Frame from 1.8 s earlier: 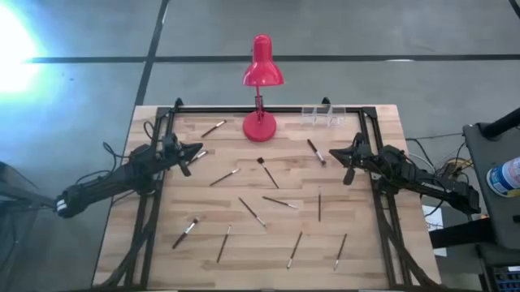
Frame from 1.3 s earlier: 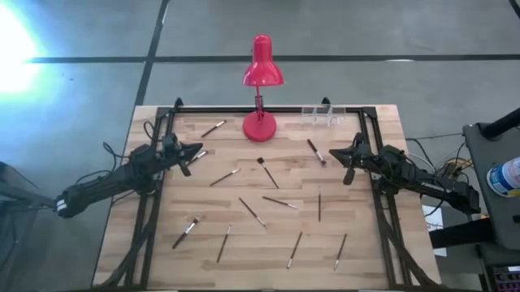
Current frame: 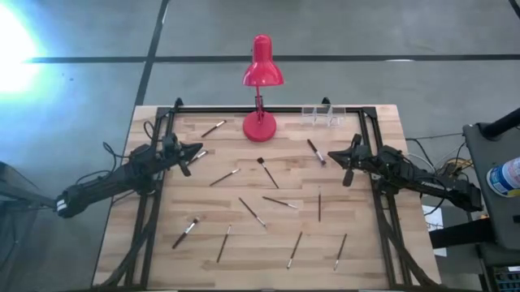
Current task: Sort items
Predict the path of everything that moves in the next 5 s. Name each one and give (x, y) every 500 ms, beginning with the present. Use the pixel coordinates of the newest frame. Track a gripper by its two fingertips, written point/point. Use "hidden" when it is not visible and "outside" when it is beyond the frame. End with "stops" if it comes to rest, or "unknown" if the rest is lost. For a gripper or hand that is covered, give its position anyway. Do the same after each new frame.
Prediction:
robot's right gripper: (328, 154)/(328, 154) (328, 153)/(328, 153) (329, 151)/(329, 151) (328, 153)/(328, 153) (320, 163)/(320, 163) (315, 172)/(315, 172) (315, 175)/(315, 175) (315, 173)/(316, 169) (322, 174)/(324, 172) (324, 175)/(328, 173) (324, 179)/(329, 178)

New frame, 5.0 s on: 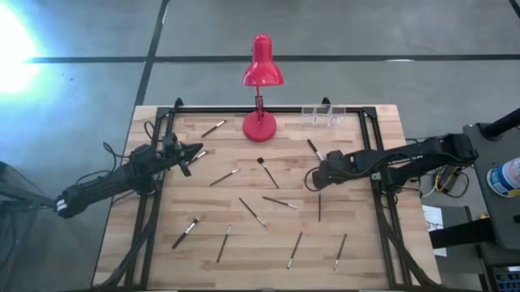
thin dark makeup brush: (319, 204) (319, 204) (319, 204) (320, 201) (321, 192) (318, 171) hidden (327, 110) (325, 111) (323, 113) (322, 114)
robot's right gripper: (324, 179)/(329, 178) (318, 188)/(324, 188) (317, 188)/(322, 188) (316, 187)/(318, 187) (313, 178)/(313, 178) (316, 146)/(317, 146) (312, 105)/(312, 105) (319, 85)/(319, 85) (320, 93)/(320, 93) (320, 101)/(321, 101) (321, 102)/(324, 102)

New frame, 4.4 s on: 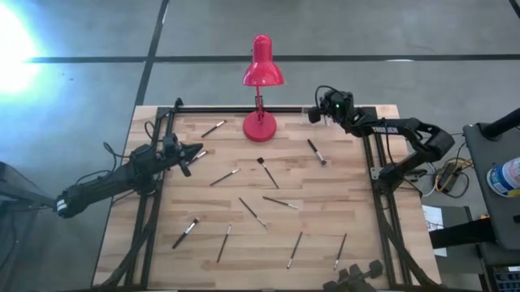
robot's left gripper: (203, 148)/(203, 148) (203, 148)/(203, 148) (203, 148)/(203, 148) (203, 148)/(203, 148) (203, 148)/(203, 148) (203, 148)/(203, 148) (201, 140)/(201, 140) (211, 149)/(211, 149) (221, 162)/(221, 162) (233, 168)/(233, 169) (239, 168)/(242, 173)
robot's right gripper: (320, 100)/(320, 100) (321, 103)/(323, 102) (321, 104)/(321, 104) (319, 116)/(319, 116) (315, 119)/(315, 119) (315, 119)/(315, 119) (315, 119)/(315, 119) (315, 118)/(315, 118) (315, 120)/(315, 120) stops

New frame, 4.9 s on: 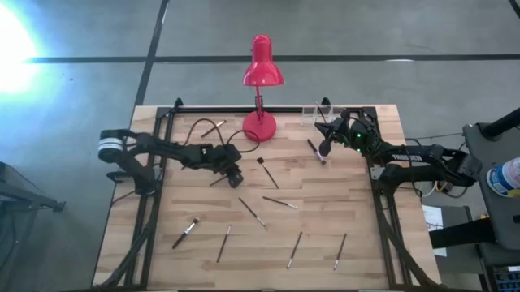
slim brush with silver ferrule: (225, 177) (223, 175) (229, 172) (247, 165) (262, 160) (265, 164) (271, 163) (280, 156) (289, 150) (301, 136) (313, 123)
robot's left gripper: (239, 168)/(241, 172) (239, 168)/(239, 169) (240, 155)/(240, 155) (248, 148)/(248, 148) (269, 150)/(269, 150) (272, 155)/(272, 155) (272, 156)/(272, 156) (271, 157)/(271, 158) (249, 152)/(249, 155) (244, 150)/(244, 152) (245, 150)/(245, 152)
robot's right gripper: (314, 124)/(314, 124) (313, 127)/(313, 127) (312, 128)/(312, 128) (306, 140)/(306, 140) (292, 165)/(292, 161) (271, 173)/(272, 165) (263, 171)/(264, 167) (267, 169)/(267, 168) (288, 146)/(288, 146) (323, 102)/(323, 102) (320, 103)/(320, 103)

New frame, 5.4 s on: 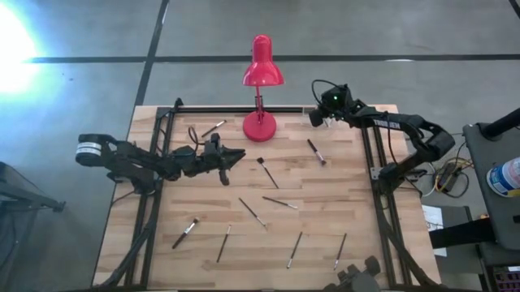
robot's left gripper: (245, 151)/(245, 153) (245, 151)/(245, 153) (245, 151)/(245, 153) (245, 151)/(246, 153) (249, 154)/(249, 156) (248, 172)/(248, 174) (236, 202)/(236, 203) (228, 220)/(229, 223) (231, 227)/(234, 232) (228, 222)/(231, 226) (228, 223)/(232, 227)
robot's right gripper: (318, 106)/(319, 106) (318, 110)/(319, 109) (320, 110)/(323, 108) (316, 121)/(316, 121) (310, 137)/(310, 137) (311, 145)/(311, 145) stops

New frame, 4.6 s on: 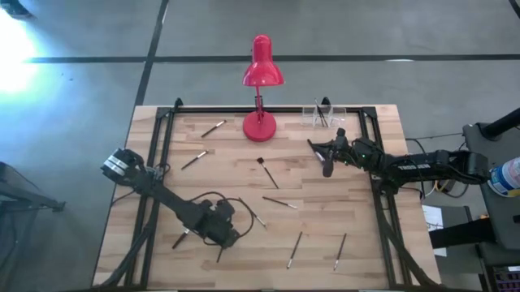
slim brush with silver ferrule: (223, 243) (224, 243) (224, 244) (224, 246) (224, 246) (224, 246) (224, 246) (210, 237) hidden hidden (261, 183)
robot's left gripper: (227, 221)/(230, 225) (228, 223)/(232, 227) (227, 224)/(228, 225) (233, 220)/(233, 220) (231, 227)/(233, 231) (226, 226)/(231, 231) (226, 226)/(228, 229) (227, 227)/(227, 227) (247, 220)/(247, 220) (262, 213)/(262, 213) (261, 187)/(261, 187)
robot's right gripper: (311, 146)/(311, 146) (311, 146)/(311, 146) (311, 146)/(311, 146) (311, 146)/(311, 146) (311, 146)/(311, 146) (311, 146)/(311, 146) (311, 146)/(311, 146) (311, 146)/(311, 146) (311, 146)/(311, 146) (309, 151)/(309, 151) (305, 167)/(305, 166)

